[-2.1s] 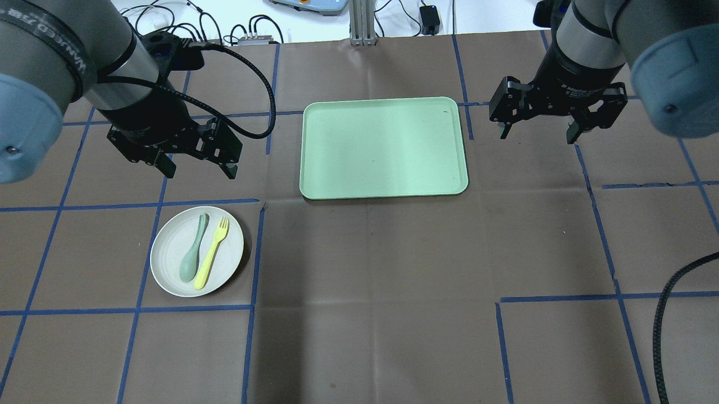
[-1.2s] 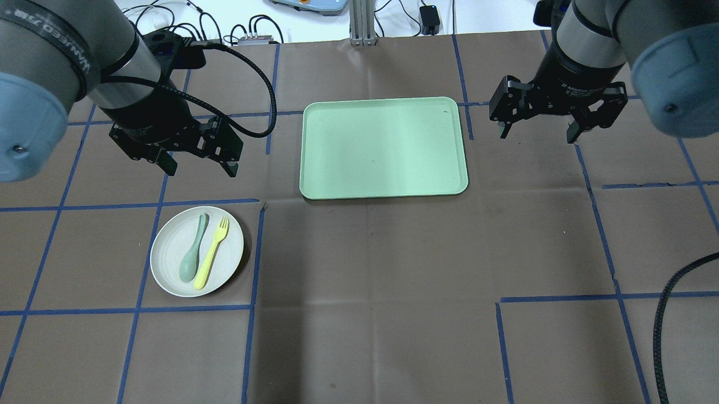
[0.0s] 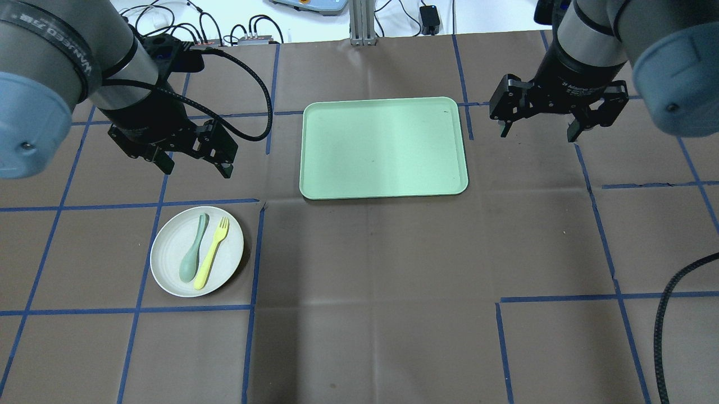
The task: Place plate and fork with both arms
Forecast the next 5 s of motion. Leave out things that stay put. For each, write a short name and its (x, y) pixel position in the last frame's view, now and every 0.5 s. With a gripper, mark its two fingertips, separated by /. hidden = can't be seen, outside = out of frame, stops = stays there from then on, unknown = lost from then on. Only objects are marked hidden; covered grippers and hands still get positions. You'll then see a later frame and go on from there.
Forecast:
robot's left gripper: (173, 170)/(227, 173) (144, 167)/(199, 173) (104, 185)/(156, 190) (68, 224)/(114, 229) (89, 247)/(130, 253) (120, 248)/(153, 253) (137, 250)/(163, 253) (145, 252)/(167, 252) (147, 253)/(169, 252) (148, 254)/(167, 253) (158, 253)/(159, 253)

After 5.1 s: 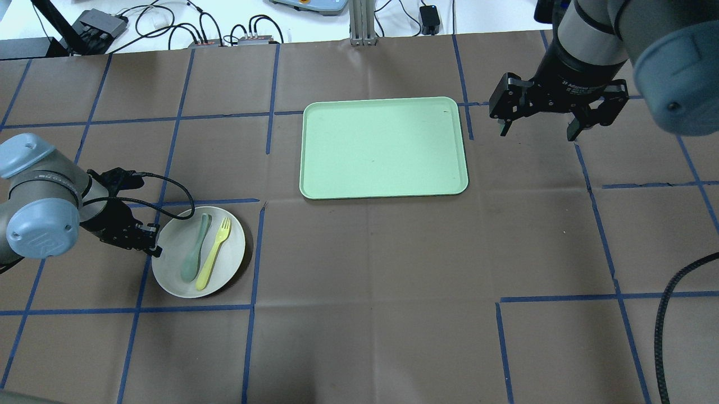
white round plate: (199, 252) (199, 247) (208, 234) (241, 208) (284, 173) (341, 146) (371, 136) stops
yellow plastic fork: (213, 252) (214, 248) (223, 235) (256, 210) (299, 174) (353, 148) (380, 137) (382, 138) stops
pale green spoon: (194, 250) (194, 246) (203, 233) (236, 207) (280, 173) (335, 148) (364, 138) (367, 139) stops
robot's left gripper: (157, 253)/(159, 253) (156, 247)/(157, 247) (161, 236)/(163, 236) (194, 210)/(196, 210) (239, 174)/(240, 174) (296, 152)/(297, 152) (327, 143)/(328, 142) (334, 141)/(335, 140) (330, 143)/(335, 142) (300, 145)/(334, 136) (241, 136)/(288, 134)

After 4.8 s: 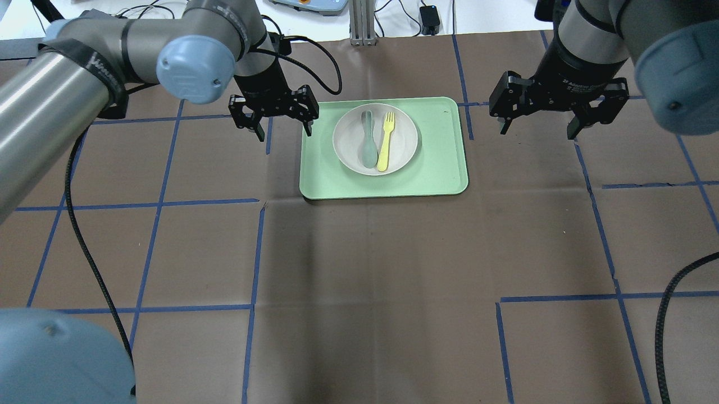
robot's left gripper: (265, 139)/(308, 133) (208, 136)/(261, 138) (183, 168)/(240, 172) (173, 180)/(229, 183) (168, 180)/(225, 182) (169, 180)/(226, 183) (173, 181)/(229, 183) stops
robot's right gripper: (505, 129)/(566, 134) (496, 116)/(557, 120) (436, 94)/(490, 96) (386, 95)/(432, 96) (380, 108)/(417, 108) (383, 117)/(406, 117) (375, 127)/(394, 126) (378, 134)/(394, 133) (380, 143)/(395, 142) stops

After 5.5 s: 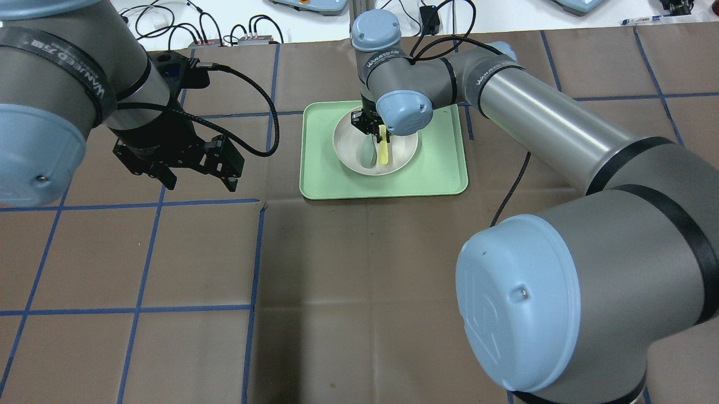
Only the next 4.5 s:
yellow plastic fork: (383, 135) (392, 132) (432, 135) (438, 140) stops
robot's right gripper: (382, 138)/(389, 138) (390, 135)/(397, 135) (430, 139)/(437, 139) (435, 143)/(442, 143) (434, 143)/(442, 142) (425, 130)/(461, 129) (442, 124)/(489, 119) (498, 128)/(553, 122) (503, 152)/(561, 148) (501, 152)/(560, 150)

